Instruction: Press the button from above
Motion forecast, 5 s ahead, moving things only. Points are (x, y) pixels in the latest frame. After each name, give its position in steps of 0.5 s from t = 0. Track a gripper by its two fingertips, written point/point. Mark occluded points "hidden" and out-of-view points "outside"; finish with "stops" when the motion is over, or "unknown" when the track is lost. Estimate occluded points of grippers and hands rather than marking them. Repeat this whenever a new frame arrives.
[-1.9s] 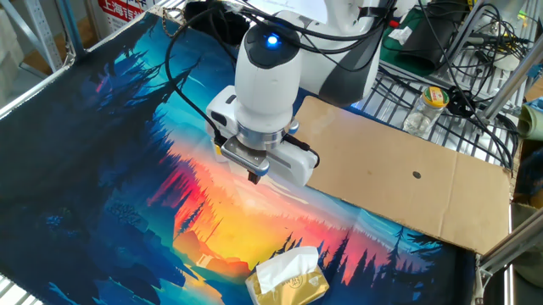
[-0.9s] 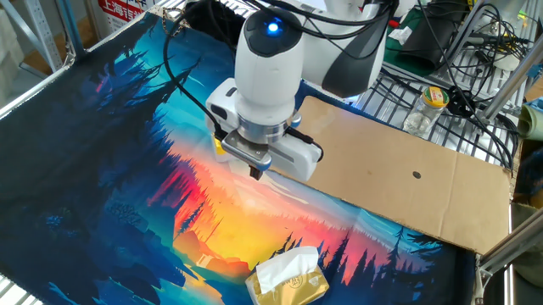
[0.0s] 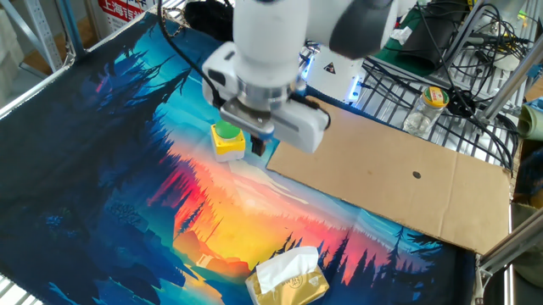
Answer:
gripper: (259, 158)/(259, 158) (247, 142)/(247, 142) (240, 155)/(240, 155) (237, 175)/(237, 175) (238, 178)/(238, 178) (239, 178)/(239, 178) (239, 177)/(239, 177) (239, 176)/(239, 176) (241, 174)/(241, 174) (249, 157)/(249, 157) (253, 138)/(253, 138)

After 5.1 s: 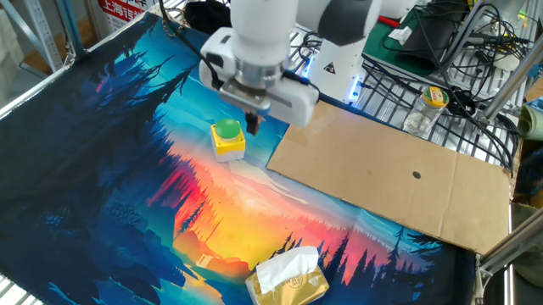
gripper: (253, 135)/(253, 135) (240, 118)/(240, 118) (241, 118)/(241, 118) (242, 117)/(242, 117) (243, 116)/(243, 116) (244, 111)/(244, 111) (238, 108)/(238, 108) (238, 114)/(238, 114) stops

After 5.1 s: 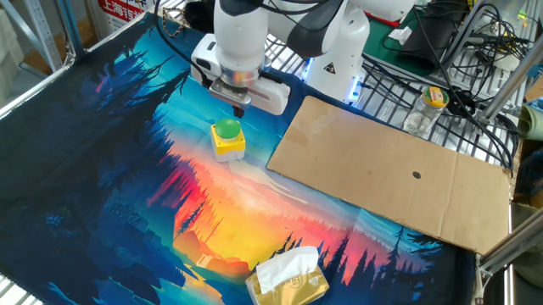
gripper: (239, 115)/(239, 115) (237, 120)/(237, 120) (233, 123)/(233, 123) (233, 123)/(233, 123) (230, 124)/(230, 124) (228, 129)/(228, 129) (224, 131)/(224, 131) (224, 131)/(224, 131) (232, 118)/(232, 118) (237, 111)/(237, 111) (245, 115)/(245, 115)

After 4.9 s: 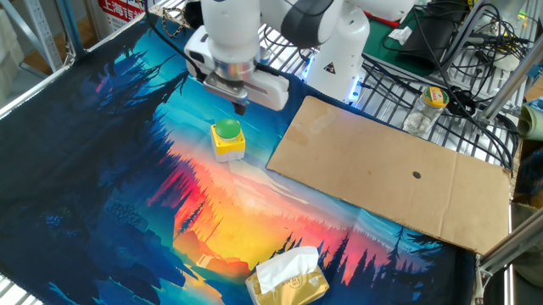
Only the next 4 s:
gripper: (240, 112)/(240, 112) (246, 117)/(246, 117) (247, 117)/(247, 117) (247, 117)/(247, 117) (247, 118)/(247, 118) (245, 122)/(245, 122) (228, 143)/(228, 143) (213, 159)/(213, 159) (195, 179)/(195, 179)

